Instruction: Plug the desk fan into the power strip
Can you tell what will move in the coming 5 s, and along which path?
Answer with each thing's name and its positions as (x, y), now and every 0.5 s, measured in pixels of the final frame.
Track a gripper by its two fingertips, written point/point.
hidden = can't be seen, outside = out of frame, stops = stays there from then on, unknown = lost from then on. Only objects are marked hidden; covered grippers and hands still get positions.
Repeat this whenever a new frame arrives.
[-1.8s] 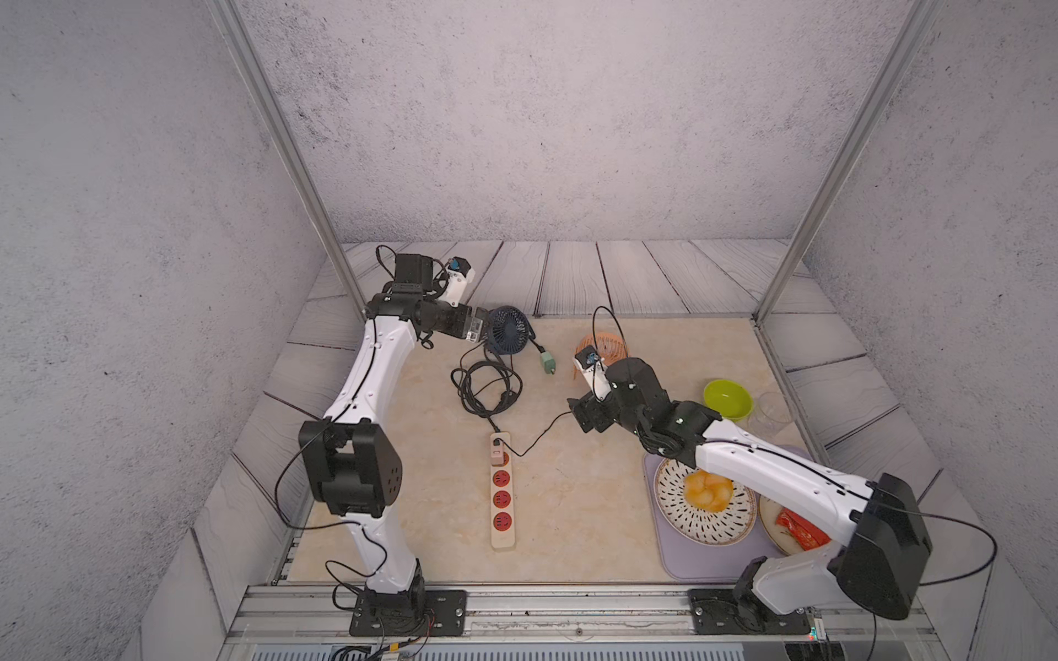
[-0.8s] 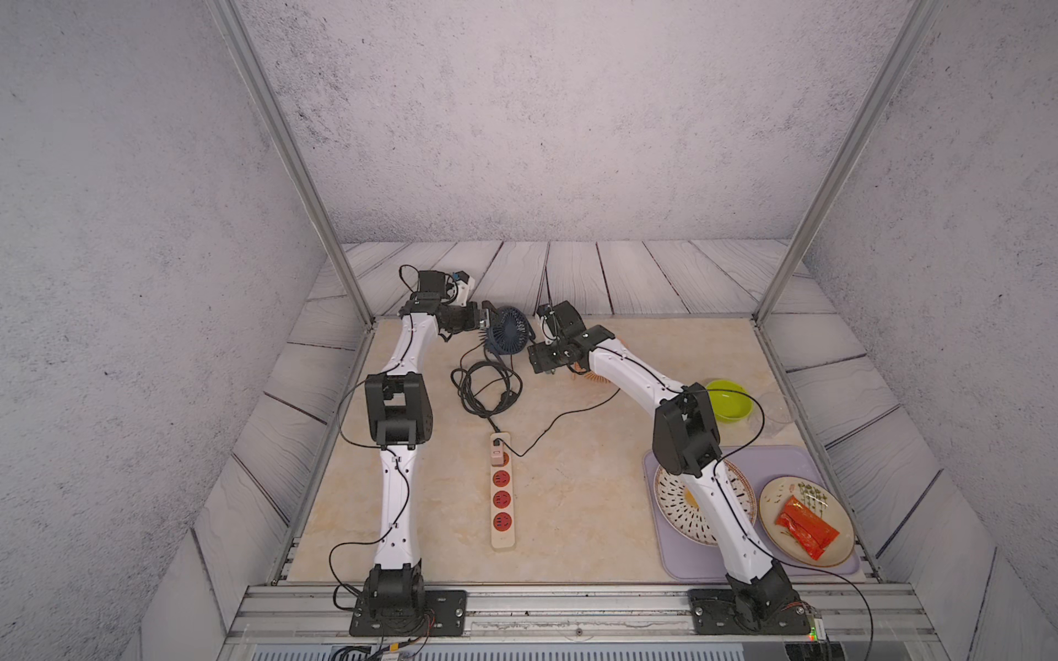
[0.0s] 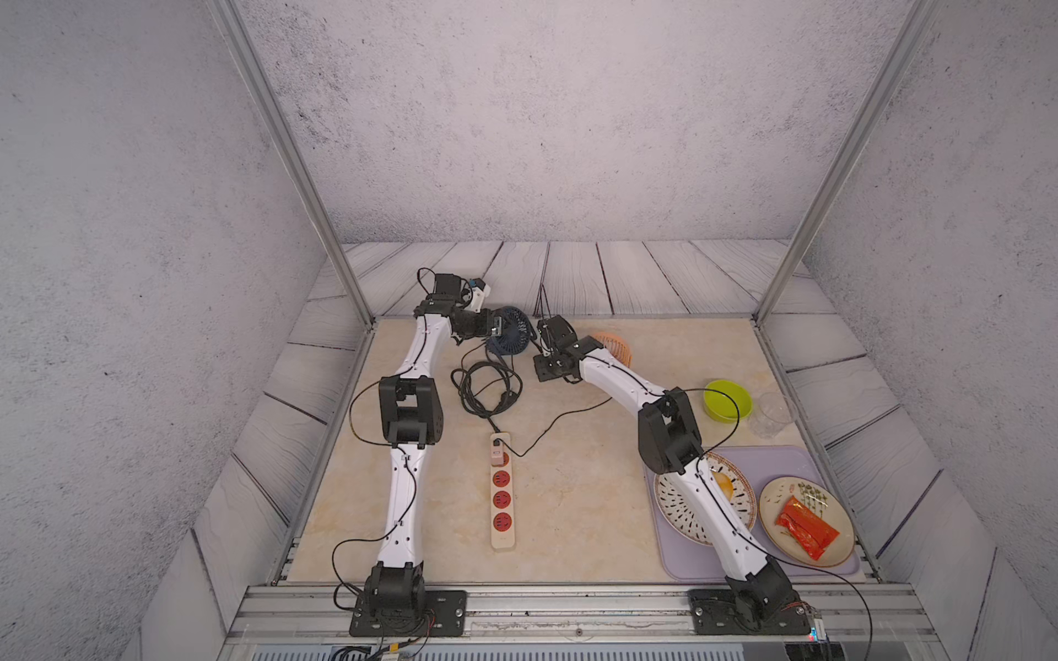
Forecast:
dark blue desk fan: (508, 330) (509, 330) (520, 331) (539, 334) (548, 362) (551, 369) stops
green plug adapter: hidden hidden hidden (609, 405) (644, 459) (641, 458) (633, 455) (610, 446) (595, 444) stops
robot's left gripper: (488, 329)/(514, 325) (494, 329)/(512, 327) (500, 324)/(516, 319) (527, 330)/(543, 328) (530, 355)/(547, 353) (539, 364)/(555, 368) (534, 364)/(557, 371) (537, 299)/(557, 324) (552, 357)/(549, 407) (579, 400)/(552, 455) (600, 406)/(571, 451)
robot's right gripper: (536, 369)/(552, 365) (544, 369)/(547, 368) (561, 364)/(565, 363) (609, 414)/(613, 412) (652, 487)/(655, 484) (654, 511)/(657, 508) (630, 465)/(633, 462) (612, 452)/(614, 450) (599, 450)/(599, 448) (598, 443)/(597, 441) (600, 439)/(598, 438)

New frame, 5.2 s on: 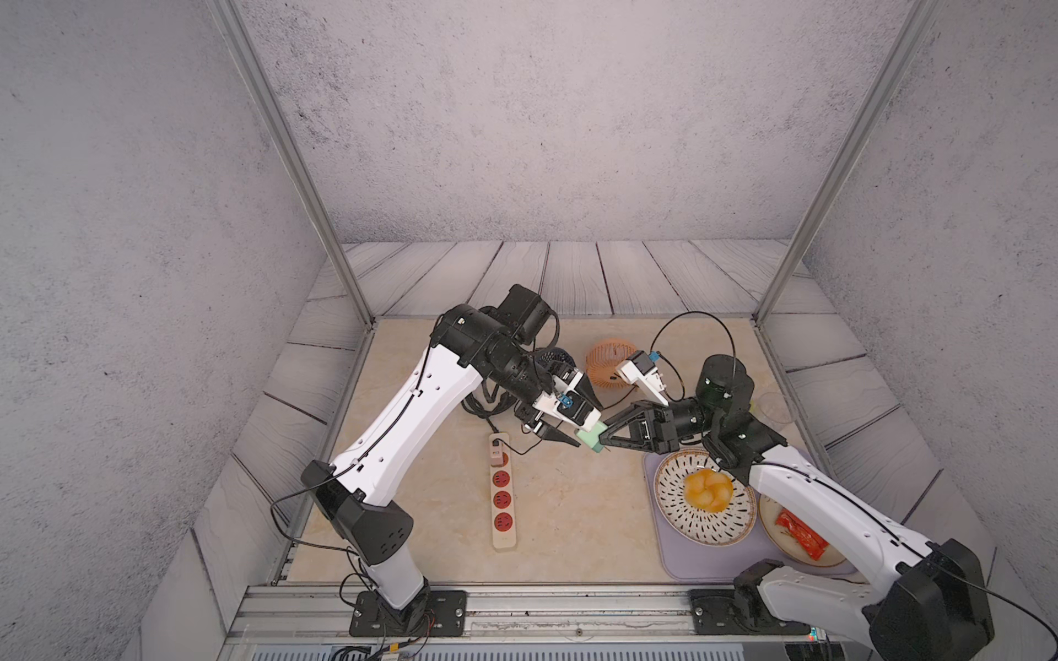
green plug adapter: (592, 435) (592, 435) (595, 430) hidden hidden (521, 478) (509, 490) hidden hidden hidden hidden
robot's left gripper: (600, 410)/(578, 444) (600, 413)/(580, 443) (600, 407)/(579, 438) (601, 410)/(587, 432) (591, 408)/(578, 430) (526, 451)/(519, 474) (504, 476)/(506, 497) (492, 487)/(495, 507) stops
robot's right gripper: (600, 440)/(598, 438) (600, 439)/(599, 437) (601, 427)/(599, 426) (600, 423)/(598, 422) (606, 428)/(596, 422) (626, 440)/(635, 432) (644, 439)/(675, 432) (654, 435)/(690, 427) stops

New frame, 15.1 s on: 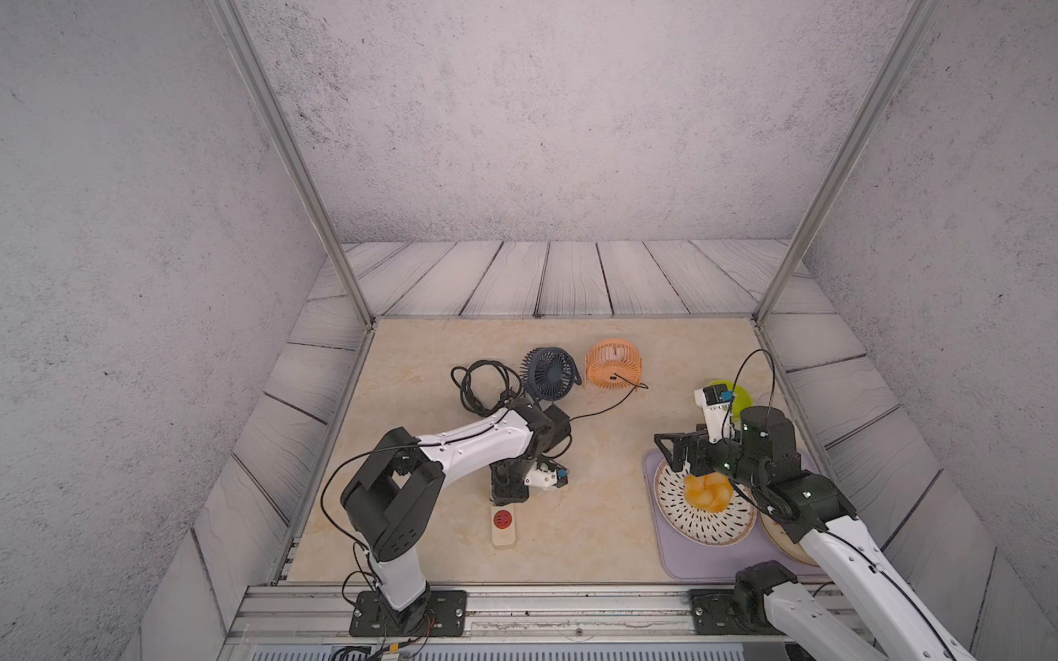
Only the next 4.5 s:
robot's left gripper: (499, 486)/(499, 506) (500, 488)/(500, 508) (518, 471)/(519, 508) (494, 442)/(506, 481) (427, 400)/(467, 422) (425, 412)/(466, 422) (415, 403)/(456, 406) (402, 401)/(443, 399) (403, 404)/(444, 401) unknown
robot's right gripper: (656, 438)/(692, 430) (656, 439)/(693, 431) (656, 439)/(692, 431) (656, 439)/(693, 431) (683, 423)/(729, 419) (701, 417)/(749, 417) (708, 407)/(755, 411) (697, 404)/(742, 407) (699, 401)/(742, 407) unknown

